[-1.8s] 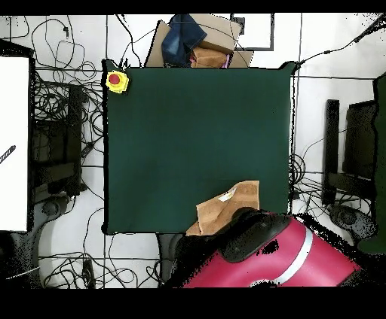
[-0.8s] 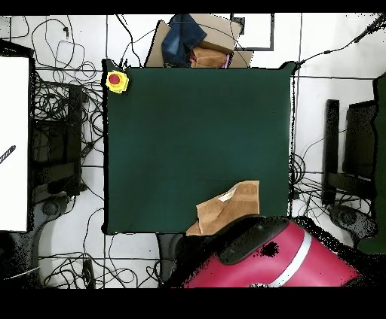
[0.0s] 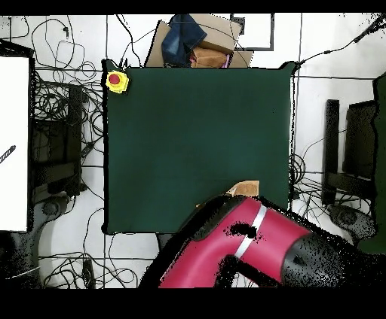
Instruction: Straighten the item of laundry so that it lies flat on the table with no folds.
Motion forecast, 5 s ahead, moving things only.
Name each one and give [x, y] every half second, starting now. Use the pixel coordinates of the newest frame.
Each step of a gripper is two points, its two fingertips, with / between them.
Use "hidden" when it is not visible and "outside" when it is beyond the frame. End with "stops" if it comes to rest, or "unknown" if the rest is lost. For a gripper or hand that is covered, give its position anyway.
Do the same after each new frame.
gripper: [227, 235]/[236, 232] [220, 240]/[229, 238] [221, 231]/[230, 228] [221, 231]/[230, 229] [221, 231]/[230, 230] [221, 231]/[230, 230] [220, 231]/[229, 229] [221, 225]/[230, 224] [227, 210]/[237, 209] [227, 205]/[237, 204] [221, 200]/[231, 199]

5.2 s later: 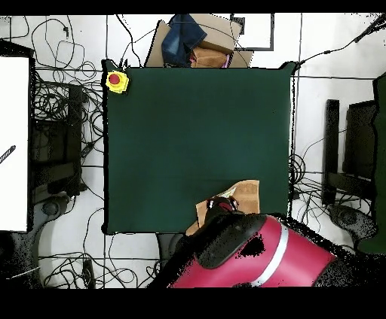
gripper: [217, 197]/[227, 196] [207, 195]/[217, 194] [204, 196]/[213, 195] [201, 208]/[210, 207] [202, 214]/[211, 213] [203, 214]/[212, 214] [203, 214]/[212, 214] [203, 214]/[212, 214] [203, 214]/[212, 214] [200, 211]/[210, 210] [196, 209]/[205, 209]

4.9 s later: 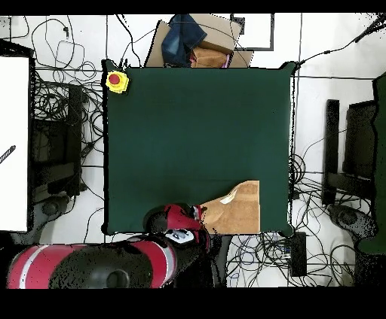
gripper: [195, 209]/[204, 208] [201, 212]/[209, 212] [204, 210]/[212, 210] [205, 204]/[213, 204] [199, 193]/[208, 194] [194, 195]/[203, 196] [193, 215]/[202, 216] [194, 213]/[202, 213] [195, 213]/[203, 212] [203, 210]/[209, 209] [210, 208]/[216, 207]

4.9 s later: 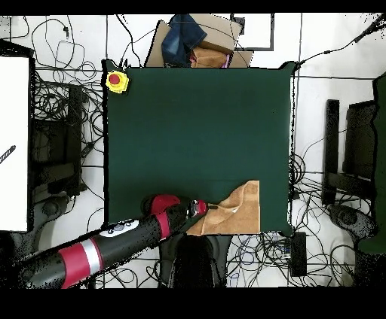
gripper: [209, 208]/[215, 207] [211, 207]/[218, 206] [217, 202]/[225, 201] [218, 205]/[226, 205] [217, 205]/[225, 205] [217, 206]/[225, 206] [214, 206]/[220, 206] [218, 207]/[218, 207] [219, 206]/[219, 206] [220, 202]/[220, 202] [218, 196]/[218, 196]

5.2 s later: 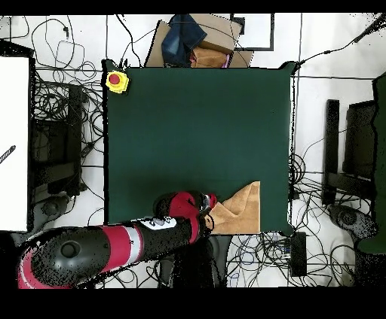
gripper: [218, 196]/[218, 196] [221, 200]/[221, 200] [227, 210]/[227, 210] [226, 218]/[234, 219] [227, 213]/[234, 216] [221, 202]/[228, 204] [214, 191]/[221, 192] [211, 194]/[218, 195] [205, 208]/[212, 209] [206, 208]/[213, 210] [208, 211]/[215, 212]

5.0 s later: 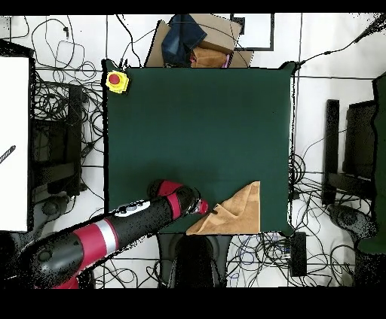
tan towel: [233, 217] [234, 217] [236, 218] [239, 218] [240, 218] [241, 218] [239, 214] [243, 205] [247, 189] [243, 177] [241, 174]
gripper: [208, 211]/[215, 212] [214, 216]/[221, 216] [217, 217]/[224, 217] [222, 216]/[228, 217] [225, 216]/[226, 216] [225, 215]/[225, 215] [227, 201]/[228, 202] [242, 183]/[242, 183] [238, 170]/[238, 170] [231, 157]/[232, 157] [229, 154]/[229, 155]

